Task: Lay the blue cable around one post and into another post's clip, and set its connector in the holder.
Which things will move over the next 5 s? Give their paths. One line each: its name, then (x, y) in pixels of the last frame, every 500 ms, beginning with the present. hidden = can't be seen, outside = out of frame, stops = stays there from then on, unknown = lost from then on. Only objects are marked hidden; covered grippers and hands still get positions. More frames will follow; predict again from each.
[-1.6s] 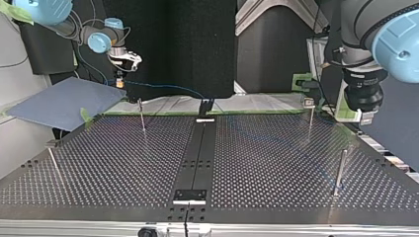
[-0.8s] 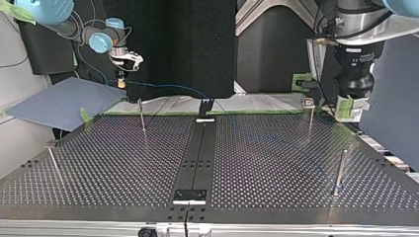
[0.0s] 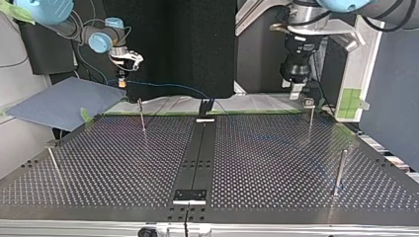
robot's left gripper: (289, 91) (269, 82) (251, 80) (221, 71) (190, 67) (155, 60) (145, 68) (157, 77) (163, 76) (175, 77) (181, 76)
robot's right gripper: (123, 82) (122, 82) (116, 84) (107, 86) (108, 84) stops

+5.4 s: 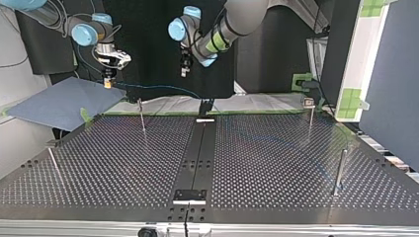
robot's left gripper: (185, 73) (187, 70) (178, 75) (175, 79) (178, 84) (180, 89) (181, 91) (178, 90) (177, 90) (177, 89) (174, 88)

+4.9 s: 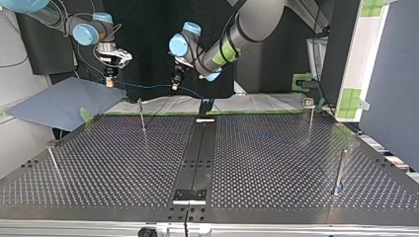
blue cable: (243, 134) (242, 134) (240, 134) (236, 132) (236, 132) (236, 133) (236, 133) (236, 133) (235, 133) stops
robot's left gripper: (174, 88) (170, 87) (157, 87) (154, 86) (151, 87) (154, 91) (155, 93) (155, 93) (153, 97) (153, 96) (155, 101)
robot's right gripper: (112, 82) (111, 82) (106, 84) (96, 89) (93, 91) (90, 94) (89, 95) (90, 96) (88, 97) (85, 97) (88, 99)

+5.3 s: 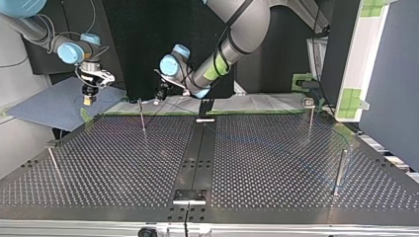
robot's left gripper: (156, 103) (157, 106) (159, 107) (160, 109) (163, 108) (163, 104) (163, 91) (154, 92) stops

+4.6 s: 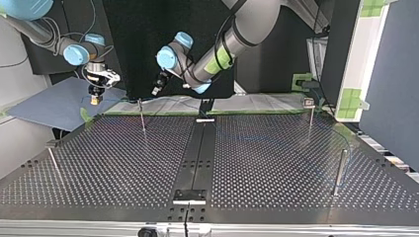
robot's left gripper: (156, 90) (156, 90) (157, 89) (158, 94) (164, 100) (168, 102) (169, 103) (175, 102) (184, 95) (196, 82) (205, 68)

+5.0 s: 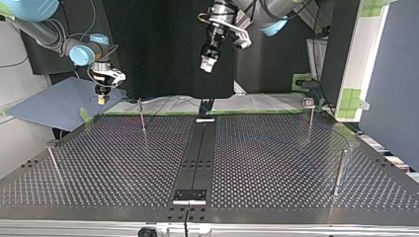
blue cable: (240, 136) (240, 137) (240, 136) (238, 135) (236, 134) (233, 135) (231, 137) (229, 135) (226, 132) (221, 130) (216, 129)
robot's left gripper: (205, 68) (216, 57) (229, 48) (234, 48) (233, 52) (233, 51) (234, 51) (235, 51) (236, 51) stops
robot's right gripper: (104, 100) (105, 99) (104, 99) (100, 101) (98, 106) (98, 114) (97, 119) (96, 123) (78, 125) (68, 116) (53, 117)

